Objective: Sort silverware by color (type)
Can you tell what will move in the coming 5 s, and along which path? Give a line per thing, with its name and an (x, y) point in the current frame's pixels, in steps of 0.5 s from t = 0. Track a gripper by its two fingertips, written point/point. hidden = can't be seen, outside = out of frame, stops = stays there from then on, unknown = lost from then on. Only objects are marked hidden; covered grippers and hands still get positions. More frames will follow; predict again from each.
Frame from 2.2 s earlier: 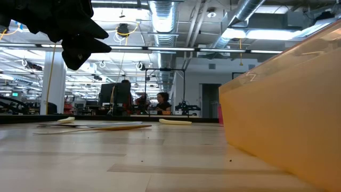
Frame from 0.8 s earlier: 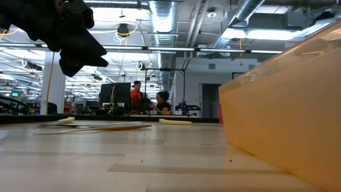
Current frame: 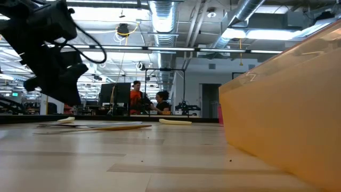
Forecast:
cream-handled knife: (60, 121) (60, 121) (60, 121) (59, 121) (57, 122) (55, 122) (76, 108) (97, 93) (101, 72) (100, 48) (98, 25)
robot's left gripper: (75, 105)/(81, 105) (66, 99)/(73, 100) (71, 104)/(78, 104) (60, 115)/(68, 115) (60, 122)/(67, 121) (64, 123)/(65, 122) (86, 115)/(87, 115) (110, 95)/(110, 94) (123, 65)/(123, 64) (123, 36)/(123, 34) (117, 14)/(117, 12)
robot's right gripper: outside outside outside outside outside outside outside (309, 24)/(311, 31) (214, 14)/(219, 20) (146, 24)/(157, 34) (118, 11)/(134, 26)

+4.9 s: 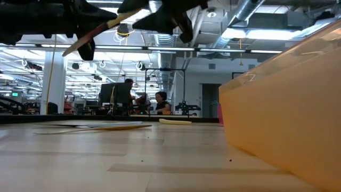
cream-handled knife: (100, 30) (93, 17) (90, 12) (90, 12) (92, 12) (94, 15) (103, 25) (111, 35) hidden hidden hidden
robot's left gripper: (119, 20)/(118, 18) (112, 1)/outside outside outside outside outside outside (115, 25)/(114, 18) (115, 36)/(114, 26) (115, 42)/(114, 33) (114, 47)/(115, 38)
robot's right gripper: (118, 15)/(134, 29) outside/(132, 7) outside/(124, 7) outside/(126, 10) outside/(124, 4) outside/(119, 8) outside/(114, 1) (116, 18)/(119, 22) (132, 45)/(136, 49) outside/(160, 6) outside

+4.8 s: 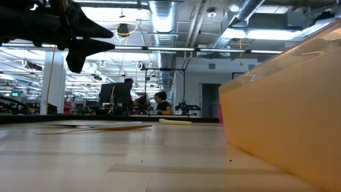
cream-handled knife: hidden hidden (296, 6) (302, 19) (306, 27) (305, 44) (303, 63) (303, 68) (303, 69) hidden hidden
robot's left gripper: (115, 45)/(114, 36) (114, 49)/(115, 40) (113, 53)/(114, 45) (113, 54)/(114, 45) (113, 55)/(114, 47) (113, 56)/(114, 47) stops
robot's right gripper: outside outside (275, 8)/(279, 19) (291, 27)/(296, 36) (298, 32)/(303, 41) (302, 64)/(307, 71) (291, 77)/(296, 82) (296, 89)/(302, 93) (293, 88)/(298, 93) (303, 131)/(308, 133) (306, 143)/(311, 144)

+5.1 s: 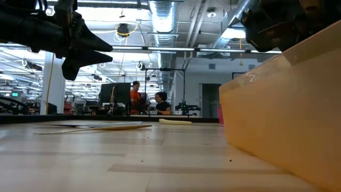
robot's left gripper: (112, 58)/(114, 50) (112, 58)/(114, 50) (112, 59)/(113, 51) (112, 60)/(113, 52) (112, 60)/(113, 52) (112, 60)/(113, 53) (112, 60)/(113, 53) (109, 70)/(110, 63) (107, 74)/(109, 68) (107, 74)/(108, 68) (106, 42)/(106, 36)
robot's right gripper: (305, 143)/(310, 144) (301, 143)/(306, 143) (303, 145)/(305, 145) (309, 146)/(313, 148) (307, 120)/(310, 128) (295, 55)/(294, 74) (216, 2)/(226, 27) (123, 1)/(139, 17) (127, 22)/(139, 30) (131, 39)/(141, 42) (127, 58)/(137, 61)

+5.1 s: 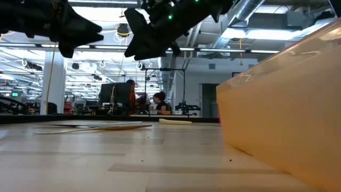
gray-handled knife: (96, 125) (96, 125) (96, 125) (99, 125) (107, 124) (113, 116) (110, 99) (106, 103) (109, 123) stops
orange-handled knife: (100, 129) (100, 129) (100, 129) (101, 129) (104, 128) (109, 128) (114, 128) (116, 128) stops
robot's left gripper: (104, 38)/(103, 31) (99, 29)/(98, 22) (99, 37)/(98, 30) (93, 61)/(94, 56) (93, 63)/(94, 58) (93, 63)/(94, 58) (93, 63)/(94, 58) (87, 84)/(90, 79) (88, 82)/(90, 77) (93, 70)/(93, 64) (94, 62)/(94, 56)
robot's right gripper: (126, 58)/(136, 61) (123, 59)/(132, 63) (110, 94)/(119, 95) (120, 135)/(131, 134) (126, 135)/(129, 135) (125, 127)/(128, 127) (121, 103)/(124, 103) (110, 89)/(113, 90) (132, 37)/(132, 38) (129, 63)/(132, 64) (115, 101)/(124, 102)

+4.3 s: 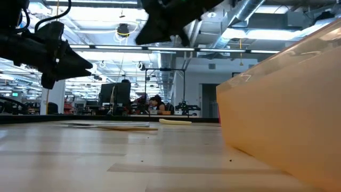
gray-handled knife: (108, 125) (108, 125) (108, 125) (112, 125) (120, 124) (120, 111) (117, 94) (129, 84) (152, 79) (181, 79) (225, 89)
robot's left gripper: (91, 73)/(93, 68) (94, 62)/(94, 56) (94, 62)/(95, 56) (95, 62)/(95, 56) (95, 62)/(95, 56) (94, 62)/(95, 56) (94, 65)/(94, 59) stops
robot's right gripper: (138, 48)/(138, 49) (119, 89)/(127, 92) (113, 109)/(123, 108) (118, 132)/(128, 131) (127, 132)/(129, 132) (123, 119)/(125, 120) (116, 90)/(118, 91) (128, 86)/(130, 87) (154, 85)/(156, 86) (180, 81)/(182, 81) (224, 88)/(226, 88)

